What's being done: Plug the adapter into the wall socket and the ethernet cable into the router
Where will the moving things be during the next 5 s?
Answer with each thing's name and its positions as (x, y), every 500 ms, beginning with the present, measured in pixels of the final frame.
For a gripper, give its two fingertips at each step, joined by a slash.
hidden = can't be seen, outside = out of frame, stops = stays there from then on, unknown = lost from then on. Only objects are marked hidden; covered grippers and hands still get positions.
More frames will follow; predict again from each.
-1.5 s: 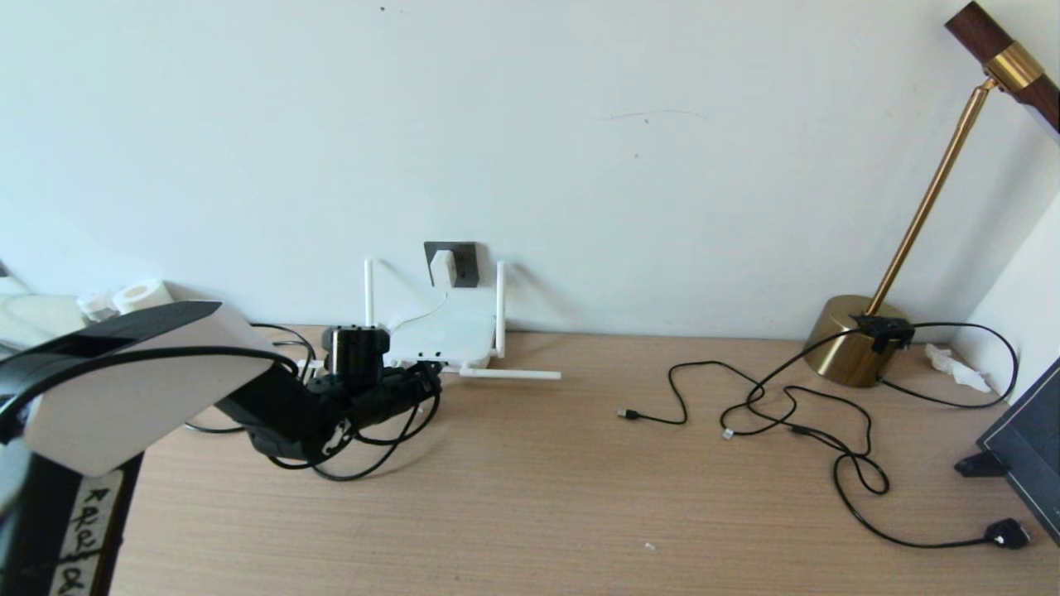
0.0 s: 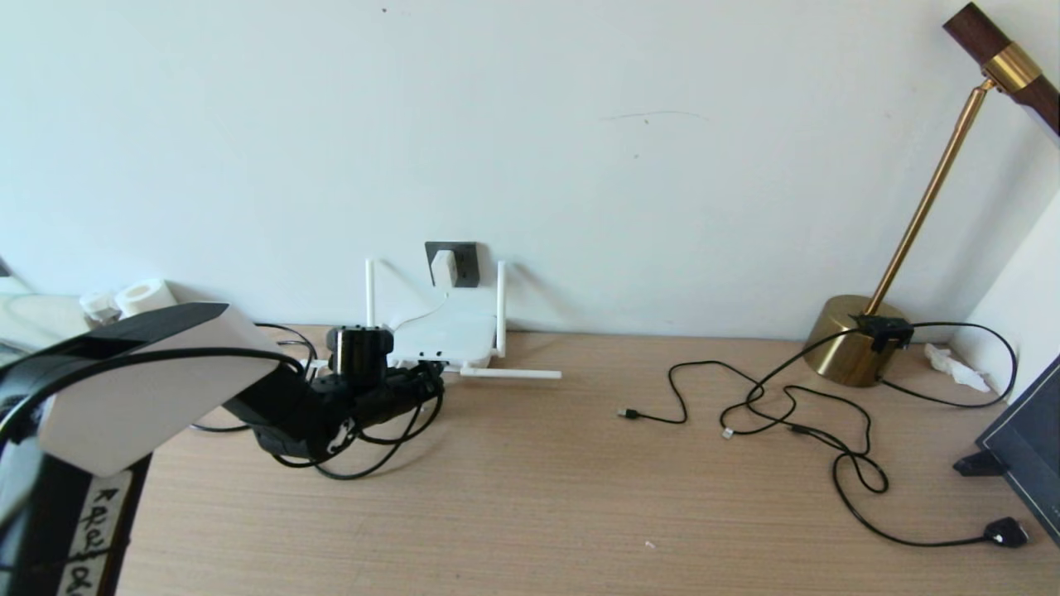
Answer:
robot's left gripper: (435, 379)/(438, 378) (434, 378)/(437, 377) (434, 378)/(437, 377) (436, 389)/(440, 387) (430, 392)/(434, 391) (416, 391)/(420, 390) (409, 386)/(413, 384) stops

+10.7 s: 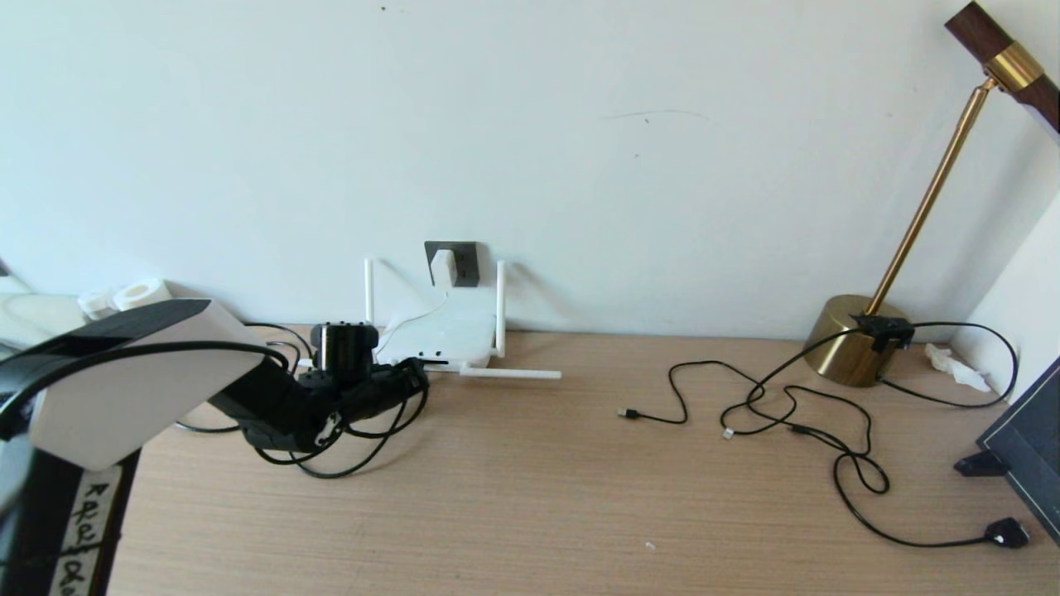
robot's left gripper: (422, 376)/(425, 374) (422, 375)/(425, 374) (421, 375)/(424, 373) (416, 374)/(419, 372) (414, 374)/(417, 372) (414, 373)/(417, 372) (416, 372)/(419, 371) (419, 373)/(422, 371) (408, 374)/(431, 363) (397, 377)/(434, 358) (395, 344)/(439, 317)

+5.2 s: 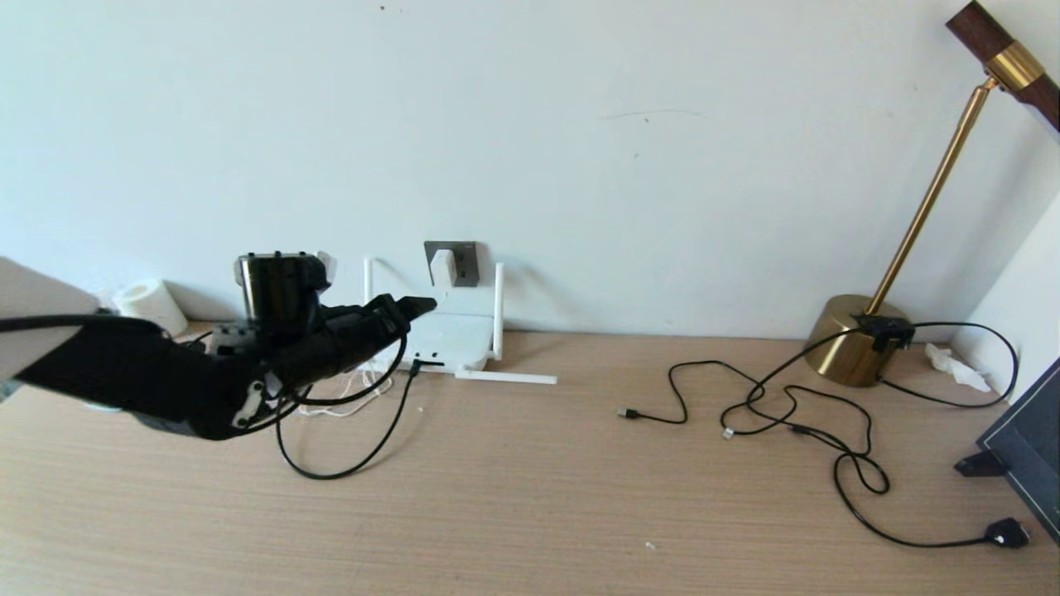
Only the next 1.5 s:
robot's left gripper: (386, 332)/(434, 302) (288, 298)/(319, 285) outside outside

